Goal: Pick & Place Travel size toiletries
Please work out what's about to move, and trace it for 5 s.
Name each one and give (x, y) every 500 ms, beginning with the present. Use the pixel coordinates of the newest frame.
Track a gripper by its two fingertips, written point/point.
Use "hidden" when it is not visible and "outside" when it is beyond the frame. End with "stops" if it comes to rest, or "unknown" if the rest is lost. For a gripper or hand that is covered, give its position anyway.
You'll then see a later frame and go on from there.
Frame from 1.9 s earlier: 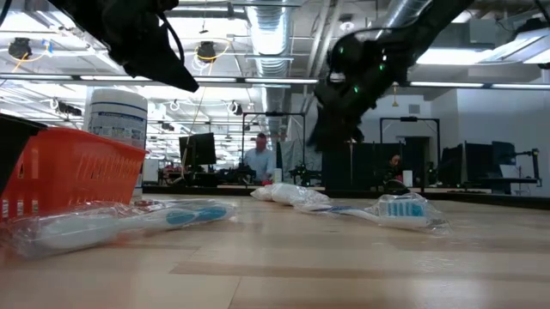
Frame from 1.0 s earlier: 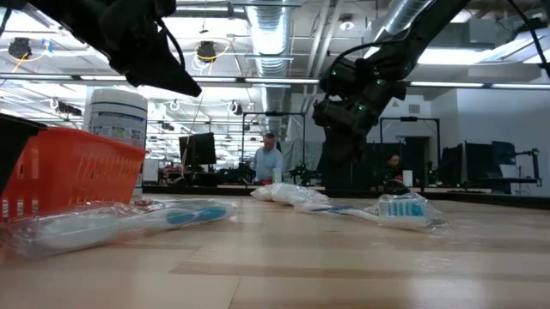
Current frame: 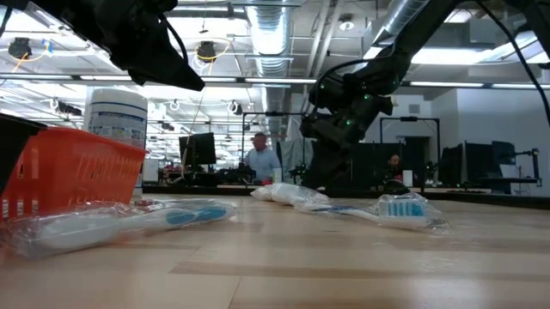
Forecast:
clear bag of cotton swabs: (275, 192) (283, 191) (291, 190) (295, 185) (281, 164) (268, 143) (258, 118) (247, 93) (244, 76) (244, 71) (238, 67)
robot's left gripper: (203, 87)/(203, 86) (203, 87)/(203, 86) (204, 85)/(204, 85) (204, 85)/(204, 85) (204, 85)/(204, 85) (201, 102)/(201, 101) (194, 119)/(200, 114) (196, 114)/(203, 110) (201, 96)/(201, 89) (205, 83)/(198, 69) (206, 84)/(201, 71)
robot's right gripper: (304, 184)/(308, 189) (307, 187)/(309, 191) (309, 196)/(311, 199) (314, 200)/(314, 201) (304, 167)/(304, 167) (294, 120)/(294, 120) (292, 101)/(292, 101) (278, 80)/(278, 80) (286, 68)/(286, 68) (279, 47)/(279, 47) (271, 42)/(271, 42)

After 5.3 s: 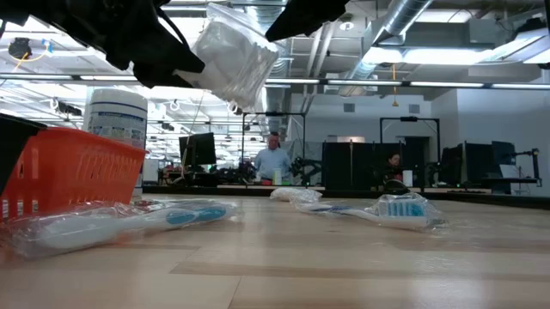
clear bag of cotton swabs: (229, 58) (221, 35) (214, 11) hidden hidden hidden hidden hidden hidden hidden hidden
robot's left gripper: (208, 84)/(204, 71) (206, 76)/(206, 75) (180, 50)/(179, 49) outside outside outside outside outside outside outside outside
robot's right gripper: (269, 39)/(269, 39) (269, 38)/(269, 38) (259, 3)/(258, 6) outside outside outside outside outside outside outside outside

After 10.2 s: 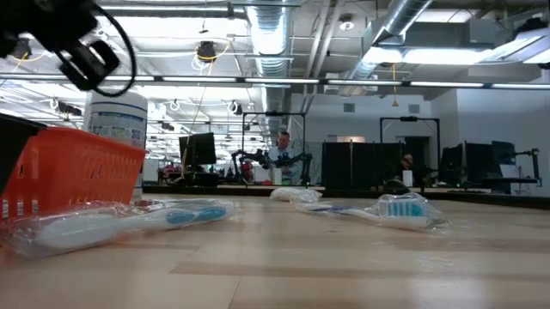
clear bag of cotton swabs: hidden hidden hidden (15, 17) (36, 17) (33, 22) (9, 17) (25, 17) (41, 17) (46, 12) (19, 7)

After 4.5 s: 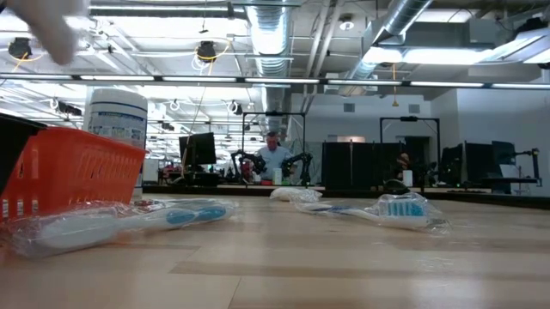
clear bag of cotton swabs: (46, 12) (19, 7) hidden hidden hidden hidden hidden hidden hidden hidden hidden

